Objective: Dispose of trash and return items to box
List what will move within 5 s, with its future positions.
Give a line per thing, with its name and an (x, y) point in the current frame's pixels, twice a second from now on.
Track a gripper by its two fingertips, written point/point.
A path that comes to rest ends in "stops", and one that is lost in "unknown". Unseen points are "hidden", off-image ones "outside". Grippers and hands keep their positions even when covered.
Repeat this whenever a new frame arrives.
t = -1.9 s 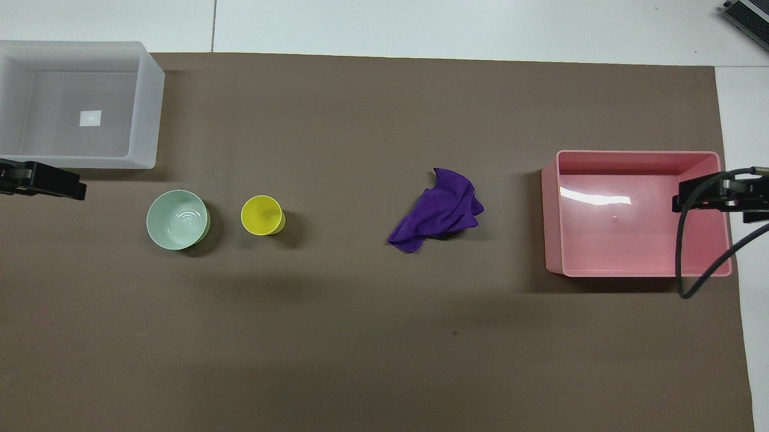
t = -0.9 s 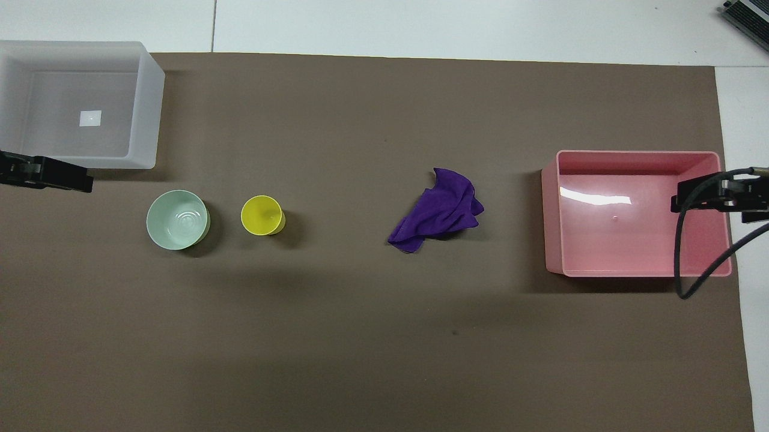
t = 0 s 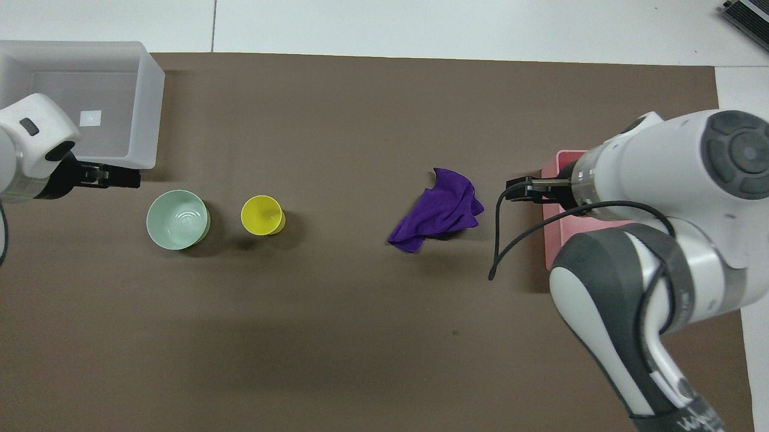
mint green bowl: (178, 220) (178, 220) (178, 220) (178, 220) (174, 216) (151, 191) (98, 134) (61, 89) (71, 81) (93, 103) (98, 111)
purple cloth: (439, 211) (439, 211) (439, 211) (439, 211) (442, 209) (465, 203) (540, 187) (616, 190) (634, 204) (618, 214) (610, 213)
robot's left gripper: (134, 179)/(79, 176) (159, 203)/(112, 203) (162, 213)/(117, 217) (168, 219)/(125, 224) (158, 222)/(144, 223) (128, 201)/(126, 201) (73, 144)/(71, 144) (23, 90)/(21, 90) (38, 83)/(37, 84) (71, 116)/(69, 116) (68, 102)/(42, 113)
robot's right gripper: (568, 198)/(515, 195) (492, 202)/(448, 202) (474, 214)/(432, 214) (464, 219)/(435, 222) (451, 220)/(447, 220) (457, 212)/(453, 211) (543, 194)/(538, 193) (647, 195)/(642, 194) (655, 216)/(651, 216) (634, 226)/(630, 226) (636, 224)/(614, 221)

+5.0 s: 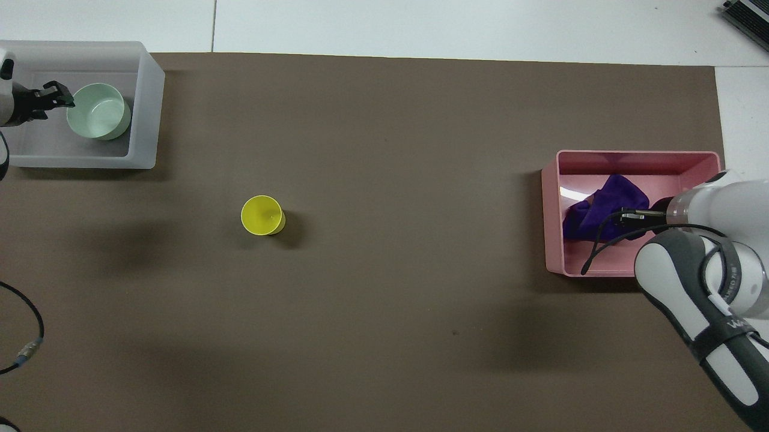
yellow cup: (263, 216) (263, 216) (263, 216) (263, 216) (263, 216) (256, 211) (164, 161) (76, 139) (49, 134) (25, 119) (41, 92)
robot's left gripper: (66, 100)/(40, 111) (99, 100)/(51, 115) (197, 155)/(148, 159) (256, 204)/(211, 201) (266, 217)/(226, 213) (243, 211)/(240, 211) (143, 162)/(142, 162) (49, 139)/(48, 139) (21, 134)/(20, 134) outside (15, 91)/(14, 91)
robot's right gripper: (639, 222)/(614, 218) (651, 210)/(603, 204) (725, 207)/(665, 198) outside/(732, 204) outside/(720, 209) outside/(711, 212) (759, 222)/(689, 212) (765, 222)/(694, 215) stops

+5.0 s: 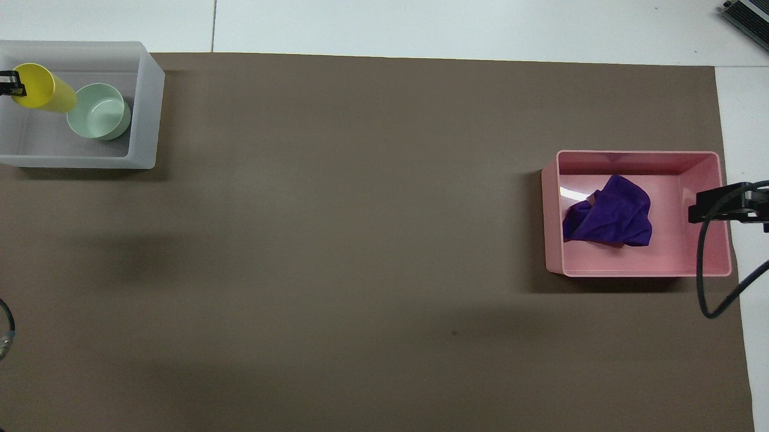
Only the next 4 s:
yellow cup: (43, 89) (58, 86) (77, 93) (84, 102) stops
robot's left gripper: (18, 89)/(16, 89) (36, 84)/(34, 84) (56, 94)/(55, 94) (64, 102)/(55, 103) (72, 96)/(26, 101) (94, 123)/(41, 116) (106, 161)/(50, 149) (111, 176)/(55, 163) (102, 202)/(44, 192)

